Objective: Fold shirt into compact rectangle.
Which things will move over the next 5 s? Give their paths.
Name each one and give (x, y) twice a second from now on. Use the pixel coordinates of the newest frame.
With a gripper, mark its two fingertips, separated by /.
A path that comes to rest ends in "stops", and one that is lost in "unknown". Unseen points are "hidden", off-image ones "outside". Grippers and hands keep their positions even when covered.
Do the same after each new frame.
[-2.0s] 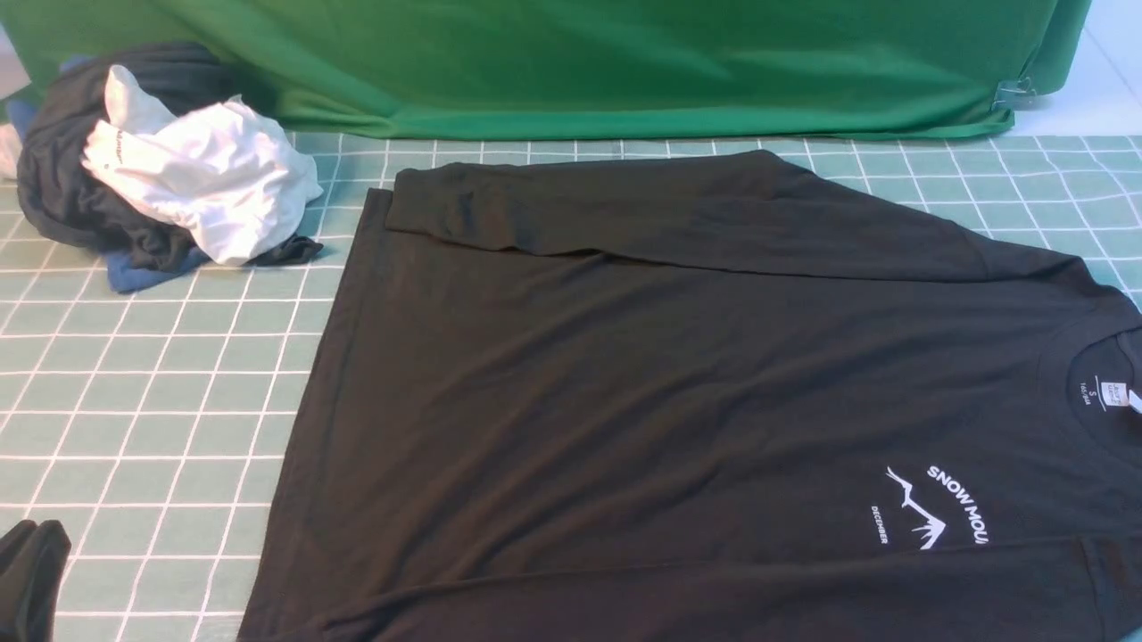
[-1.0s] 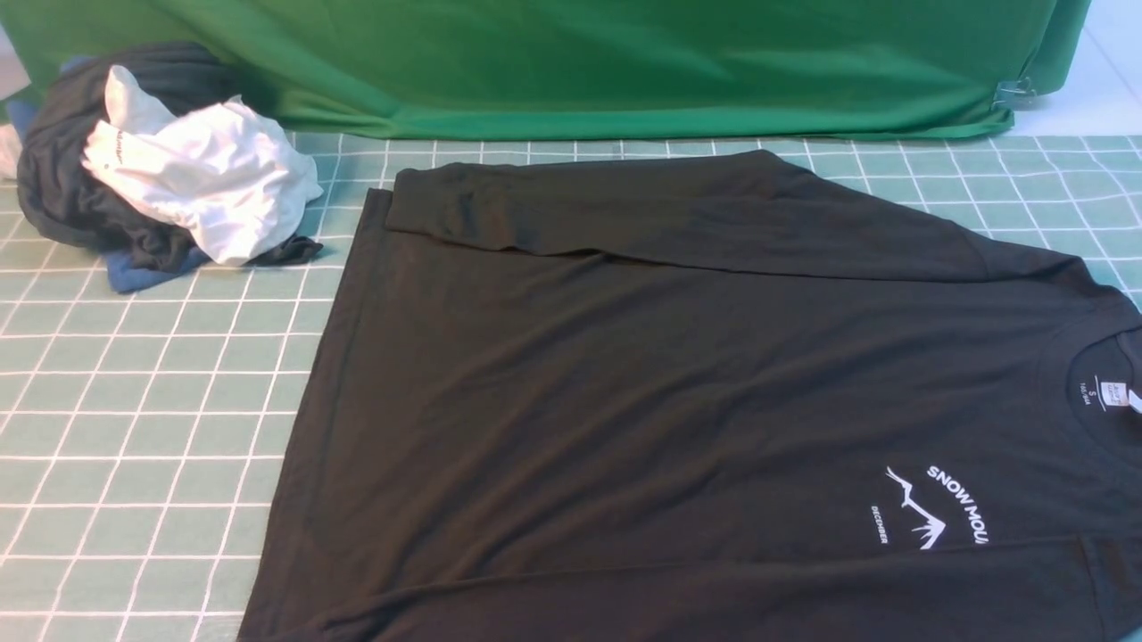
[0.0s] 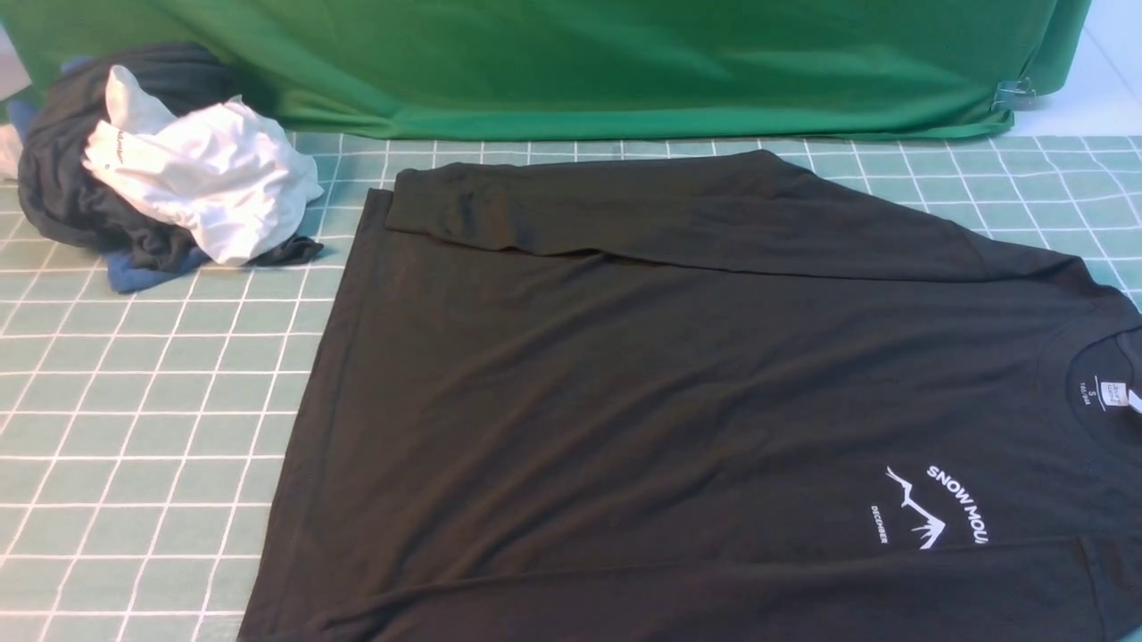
robot's left gripper: outside (237, 574)/(238, 574) (281, 631)/(303, 639) (267, 631)/outside (283, 636)/(289, 639) outside (313, 593)/(376, 625) (322, 627)/(323, 628) (334, 447)/(335, 447) (394, 283)/(394, 284) (411, 347)/(426, 354)
robot's right gripper: outside outside (1075, 477)/(1079, 475) (1073, 467)/(1079, 465) (1073, 467)/(1079, 465) (1072, 467)/(1079, 464) (1072, 462)/(1080, 459) (1071, 462)/(1081, 458) (1073, 444)/(1083, 440) (1073, 439)/(1085, 435) (1067, 465)/(1079, 460)

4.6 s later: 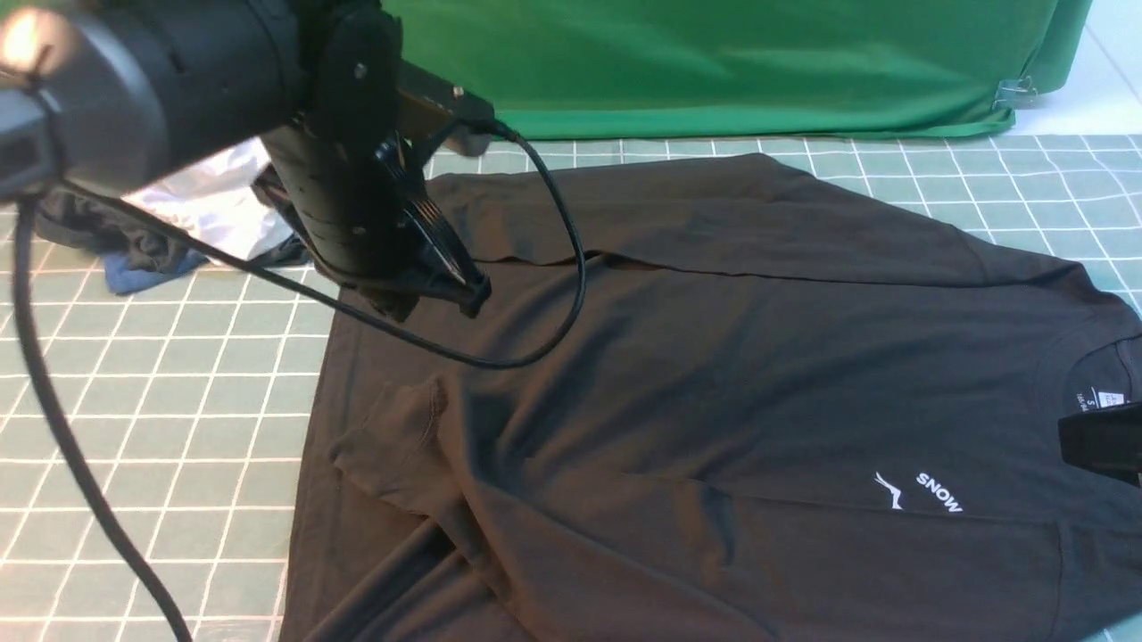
robot's left gripper: (397, 302)/(398, 302) (432, 351)/(463, 365) (417, 414)/(490, 428) (432, 284)/(432, 284) (426, 220)/(427, 220) (391, 227)/(434, 244) (369, 194)/(402, 200) (382, 259)/(418, 262) (428, 287)/(481, 289) (427, 282)/(429, 282) (354, 256)/(357, 257)

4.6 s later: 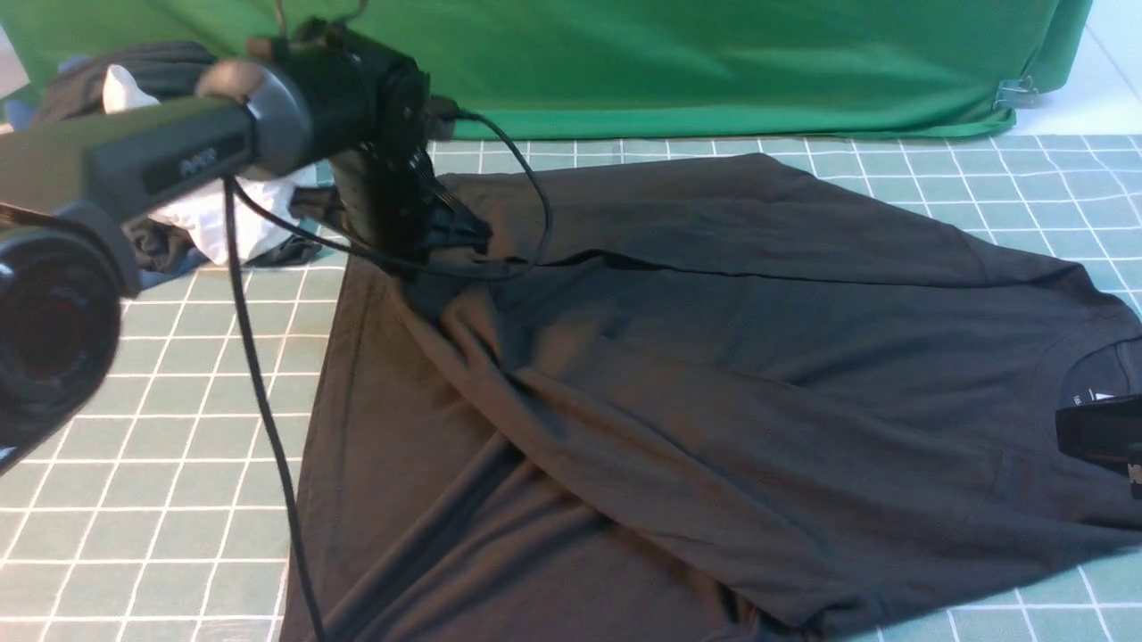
dark long-sleeve shirt: (692, 412) (692, 412) (691, 412) (691, 412) (691, 412) (691, 412) (699, 421) (714, 448) stops
robot's left gripper: (406, 268)/(408, 268) (350, 270)/(354, 271) (263, 270)/(326, 285) (293, 410)/(297, 410) (194, 469)/(196, 469) (161, 455)/(163, 455) (151, 451)/(153, 451) (151, 451)/(153, 451) (232, 324)/(234, 324) (378, 230)/(380, 230) (399, 253)/(450, 249)
robot's right gripper: (1069, 432)/(1089, 426) (1069, 429)/(1090, 423) (1069, 430)/(1090, 424) (1063, 501)/(1065, 499) (869, 609)/(896, 565) outside/(857, 584) outside outside outside (992, 638)/(993, 636) (984, 624)/(986, 622)

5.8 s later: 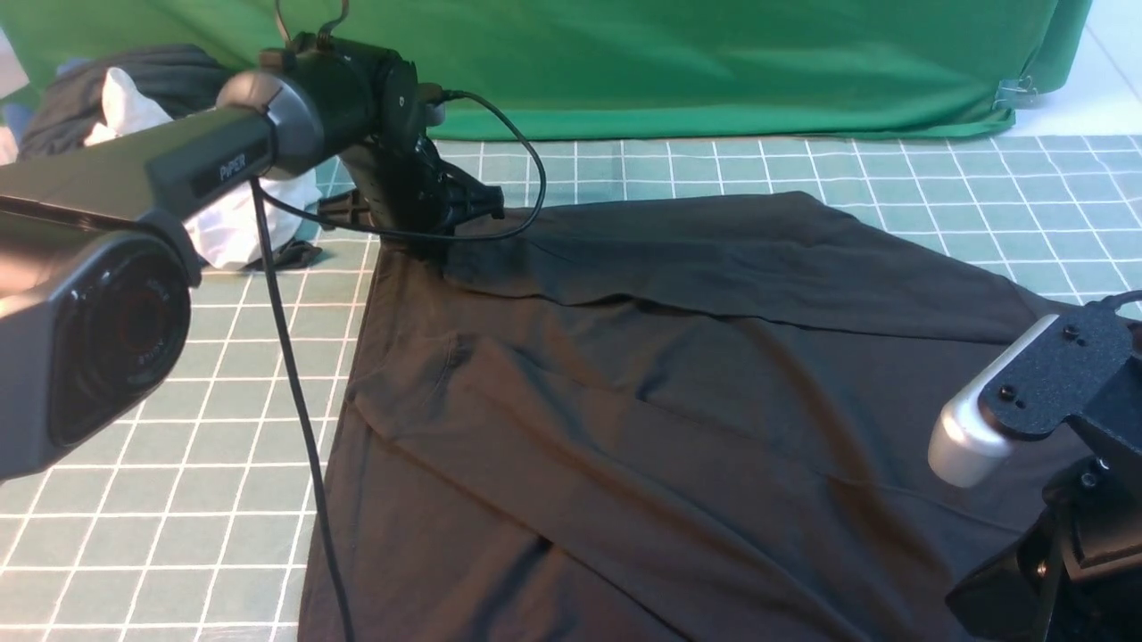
robot's left gripper: (434, 252)/(438, 252) (416, 201)/(419, 201) (401, 313)/(404, 313) (404, 543)/(407, 543) (315, 586)/(387, 588) outside outside outside outside outside outside
robot's right gripper: (973, 614)/(978, 608) (1033, 489)/(1040, 483) outside (1125, 275)/(1128, 274) (1128, 288)/(1131, 286) (1125, 289)/(1128, 287) (1118, 287)/(1124, 285) (1105, 312)/(1111, 309) (1066, 481)/(1071, 477) outside outside

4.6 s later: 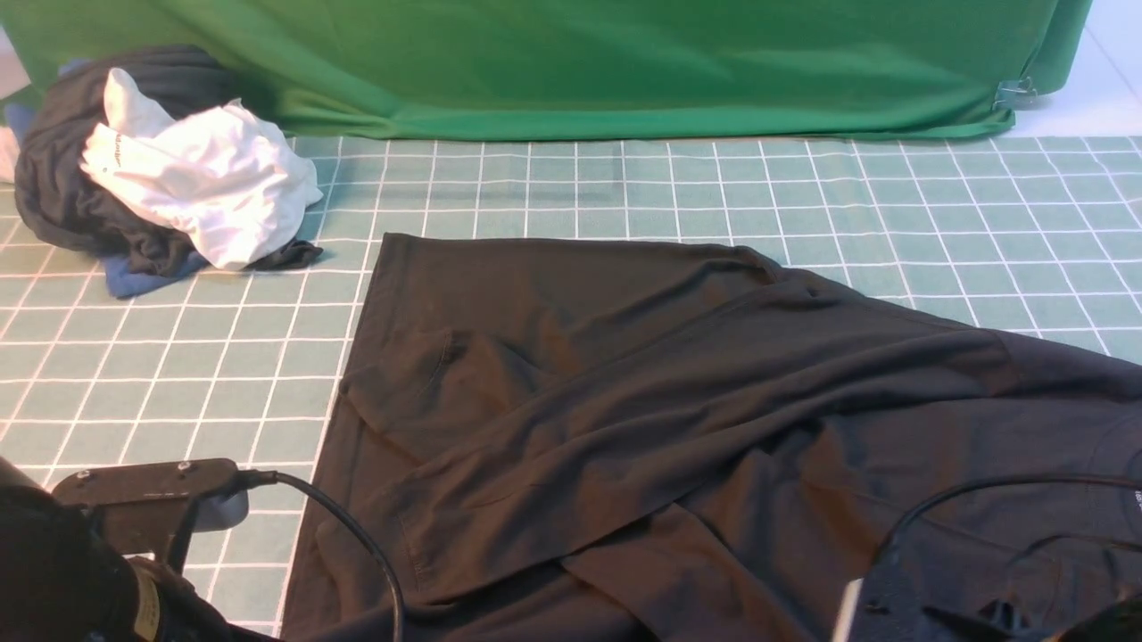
dark long-sleeve shirt: (705, 465) (705, 465) (710, 465) (710, 428) (710, 391) (710, 371) stops
robot's left gripper: outside outside (253, 605)/(258, 605) (285, 373)/(290, 372) (357, 237)/(360, 236) (380, 238)/(383, 237) (320, 163)/(362, 157) (646, 296)/(647, 296) (672, 290)/(673, 290) (537, 191)/(538, 191) (522, 348)/(523, 348)
robot's right gripper: outside outside outside (953, 438)/(955, 434) (880, 303)/(883, 300) (827, 297)/(831, 291) (815, 219)/(851, 183) (957, 168)/(959, 167) (982, 190)/(984, 189) (945, 222)/(946, 221) (805, 248)/(830, 236)

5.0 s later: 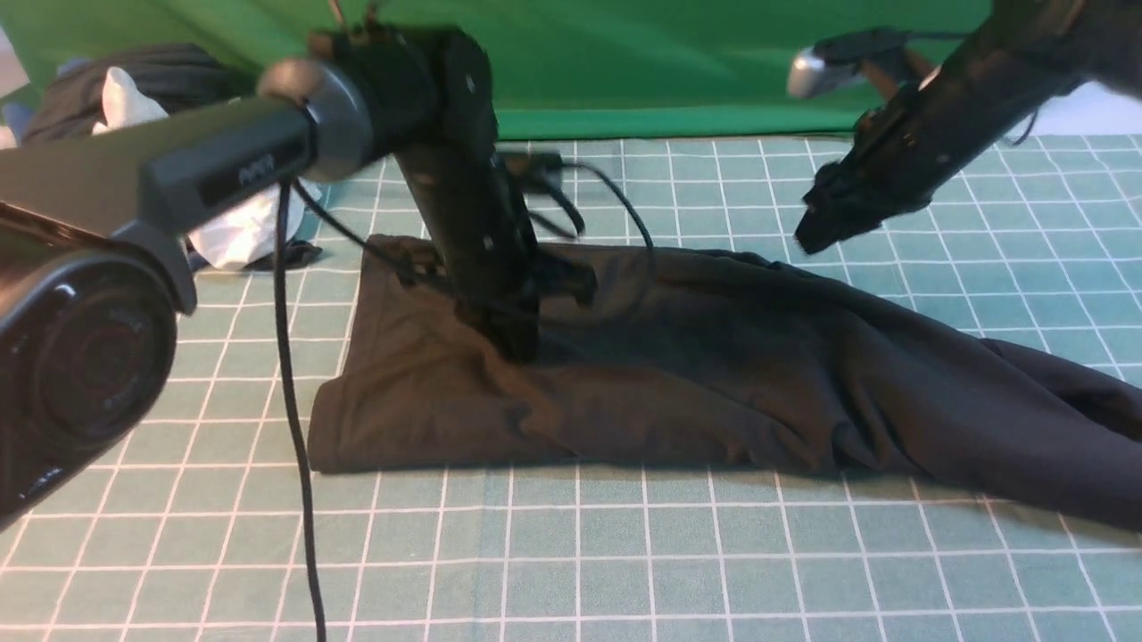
robot's left gripper: (522, 348)/(523, 348) (521, 377)/(522, 377) (520, 377)/(522, 378) (489, 325)/(490, 325) (489, 412)/(490, 412) (494, 409)/(495, 409) (495, 407)/(496, 407) (491, 416)/(493, 416) (493, 421)/(495, 421) stops
robot's right gripper: (805, 248)/(830, 236) (774, 296)/(781, 292) (781, 251)/(787, 247) (895, 163)/(922, 151) (1126, 394)/outside (1092, 450)/(1125, 449) outside outside outside outside outside

